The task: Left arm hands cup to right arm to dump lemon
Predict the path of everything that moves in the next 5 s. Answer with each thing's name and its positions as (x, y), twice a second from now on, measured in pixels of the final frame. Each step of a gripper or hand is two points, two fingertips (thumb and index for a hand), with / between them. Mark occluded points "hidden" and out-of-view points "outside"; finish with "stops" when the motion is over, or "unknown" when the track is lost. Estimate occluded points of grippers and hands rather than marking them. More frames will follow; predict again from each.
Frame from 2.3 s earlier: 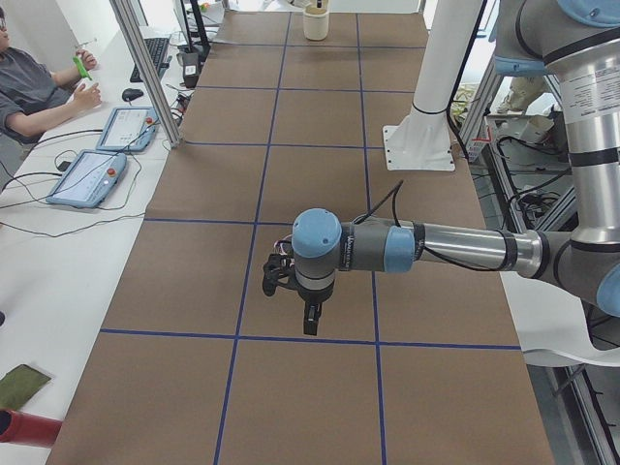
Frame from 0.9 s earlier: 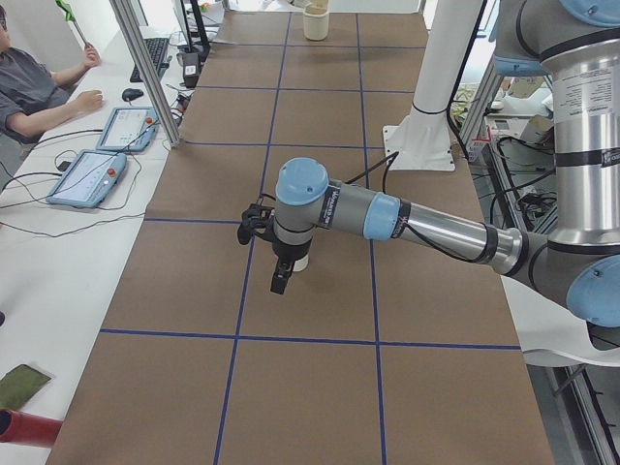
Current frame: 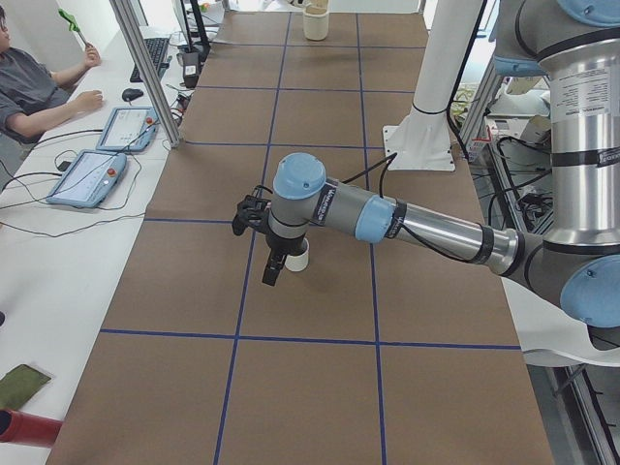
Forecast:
white mug: (294, 255) (294, 255) (294, 255) (294, 255) (294, 255) (294, 255) (292, 244) (284, 211) (276, 177) (265, 144) (252, 112)
green-handled reacher tool: (77, 31) (66, 26) (55, 22) (47, 19) (43, 18) stops
hand on the left: (86, 48)/(89, 44) (71, 37)/(74, 32) (55, 26)/(60, 21) (44, 21)/(49, 15) (39, 22)/(45, 15) (34, 23)/(40, 16) (31, 25)/(37, 17) (33, 26)/(40, 18) (34, 27)/(42, 20) stops
robot's left gripper: (270, 281)/(283, 250) (277, 274)/(286, 244) (281, 272)/(287, 243) (282, 272)/(287, 246) (284, 269)/(288, 246) (287, 261)/(289, 251) (289, 256)/(289, 255) (292, 237)/(292, 236) (279, 187)/(279, 187) (263, 143)/(263, 142) (252, 115)/(252, 114)
robot's right gripper: (300, 5)/outside (299, 18)/(290, 11) (298, 20)/(289, 14) (298, 20)/(289, 14) (297, 20)/(288, 14) (297, 20)/(288, 14) (297, 20)/(288, 14) (295, 20)/(286, 13) (286, 26)/(274, 18) (270, 42)/(258, 30) (270, 64)/(257, 51)

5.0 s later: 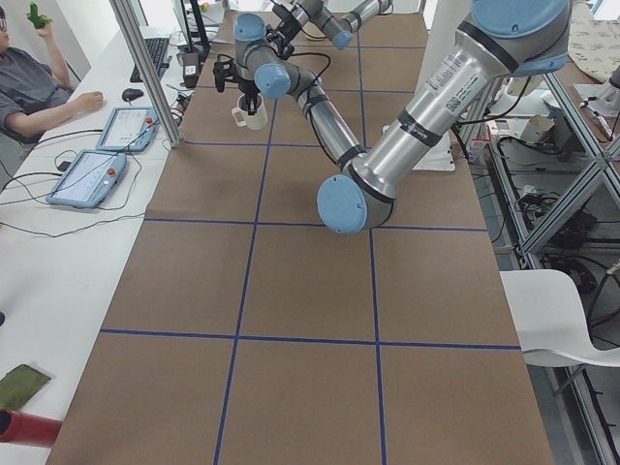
white mug: (252, 112) (256, 102) (260, 92) (267, 89) (272, 87) (275, 85) (278, 83) (280, 83) (278, 81) (275, 78) (272, 76)
green-handled reacher tool: (39, 18) (39, 17) (40, 15) (54, 16) (59, 18) (63, 21) (64, 23) (59, 27) (60, 29) (66, 28) (70, 27)
hand on the left: (38, 28)/(45, 21) (39, 28)/(47, 21) (41, 27)/(48, 20) (43, 22)/(42, 14) (47, 23)/(47, 16) (51, 24)/(52, 18) (54, 25)/(56, 19) (52, 24)/(56, 16) (54, 22)/(59, 15) (59, 21)/(63, 14) (63, 20)/(67, 14)
robot's left gripper: (252, 115)/(252, 115) (251, 104)/(251, 103) (259, 94)/(259, 93) (267, 90)/(267, 89) (273, 88)/(273, 87) (276, 87)/(276, 86) (278, 85)/(278, 84) (279, 84)/(279, 84) (280, 88)/(279, 80) (277, 92)/(276, 70) (272, 113)/(272, 90)
robot's right gripper: (270, 63)/(257, 50) (276, 82)/(261, 68) (281, 90)/(267, 76) (282, 90)/(268, 76) (282, 90)/(268, 76) (282, 91)/(268, 76) (283, 91)/(269, 77) (284, 92)/(270, 78) (283, 92)/(270, 79) (282, 91)/(270, 78) (271, 81)/(260, 68)

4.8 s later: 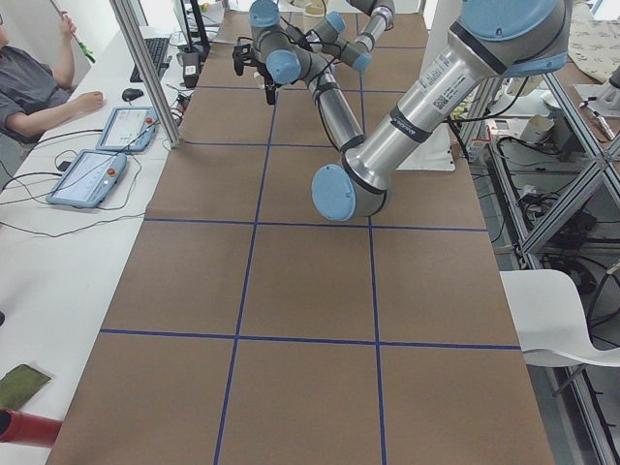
white mug: (272, 76) hidden hidden (272, 21) (288, 11) (301, 5) (310, 2) (316, 1) stops
robot's left gripper: (272, 103)/(272, 81) (274, 133)/(276, 110) (270, 169)/(277, 147) (262, 198)/(274, 176) (259, 209)/(271, 186) (261, 228)/(272, 204) (260, 229)/(270, 204) (260, 226)/(271, 202) stops
robot's right gripper: (275, 85)/(264, 72) (266, 74)/(258, 63) (267, 61)/(262, 53) (272, 29)/(270, 22) (290, 11)/(288, 6) (304, 9)/(302, 6) (313, 1)/(311, 2) outside/(320, 2) outside/(319, 3) outside/(314, 2) outside

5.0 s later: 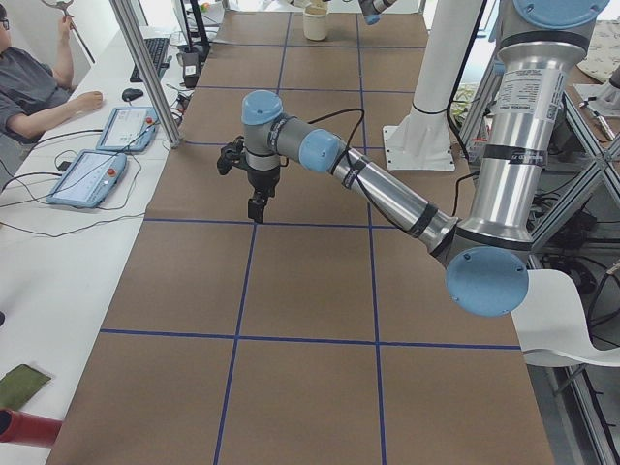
white mug: (318, 1) (318, 1) (318, 1) (318, 1) (318, 1) (316, 1) (314, 2) (310, 2) (305, 2) (298, 2) (281, 5)
green-handled reacher tool: (72, 24) (74, 23) (77, 24) (82, 26) (87, 29) (82, 25) (76, 21) (73, 21) stops
hand on the left: (63, 20)/(69, 15) (68, 20)/(74, 20) (73, 23)/(80, 24) (79, 28)/(87, 28) (84, 32)/(93, 33) (80, 29)/(87, 28) (75, 27)/(81, 24) (71, 24)/(76, 20) (66, 20)/(72, 16) stops
robot's right gripper: outside outside outside outside outside outside/(313, 1) outside/(315, 6) (316, 3)/(314, 3) (315, 9)/outside (311, 8)/outside (291, 5)/outside

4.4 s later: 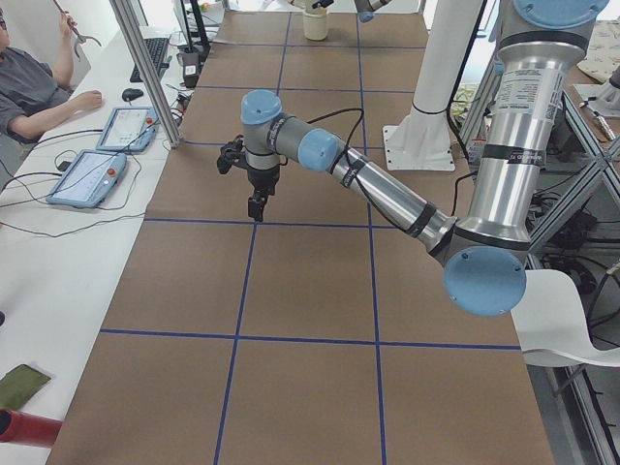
white mug: (300, 2) (284, 5) (268, 7) (256, 25) (245, 49) hidden hidden hidden (265, 87) stops
hand on the left: (63, 17)/(68, 14) (65, 19)/(70, 16) (67, 21)/(72, 18) (67, 22)/(73, 20) stops
robot's left gripper: (259, 220)/(271, 196) (259, 217)/(271, 193) (255, 204)/(267, 179) (244, 186)/(258, 162) (248, 168)/(254, 142) (260, 145)/(258, 121) (261, 119)/(255, 96) (260, 108)/(255, 85) (260, 102)/(257, 82) (265, 100)/(263, 83) (268, 97)/(266, 83)
robot's right gripper: (312, 9)/outside (296, 5)/outside (270, 11)/(263, 3) (258, 36)/(250, 27) (249, 62)/(240, 50) (250, 81)/(243, 66) (256, 90)/(249, 74) (261, 95)/(254, 79) (265, 97)/(257, 81) stops

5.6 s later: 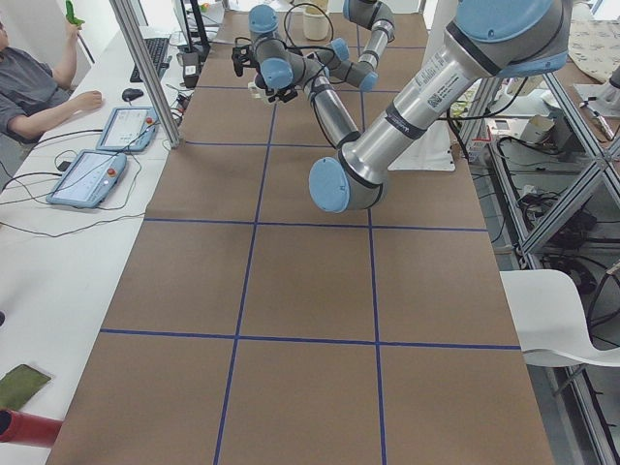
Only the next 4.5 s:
white mug: (266, 88) (267, 88) (267, 88) (267, 88) (268, 90) (268, 91) (267, 93) (265, 95) (262, 115) (260, 147)
robot's left gripper: (270, 95)/(269, 85) (270, 96)/(269, 86) (270, 94)/(270, 88) (271, 92)/(270, 91) (270, 93)/(270, 92) (270, 95)/(270, 94) (269, 96)/(268, 95) (267, 97)/(267, 96) (261, 109)/(261, 109) (260, 146)/(260, 146)
robot's right gripper: (267, 99)/(259, 82) (268, 98)/(259, 81) (268, 98)/(260, 81) (268, 98)/(260, 80) (271, 97)/(263, 78) (280, 97)/(271, 78) (293, 89)/(283, 71) (293, 79)/(284, 63) (277, 75)/(270, 60) (261, 65)/(256, 50)

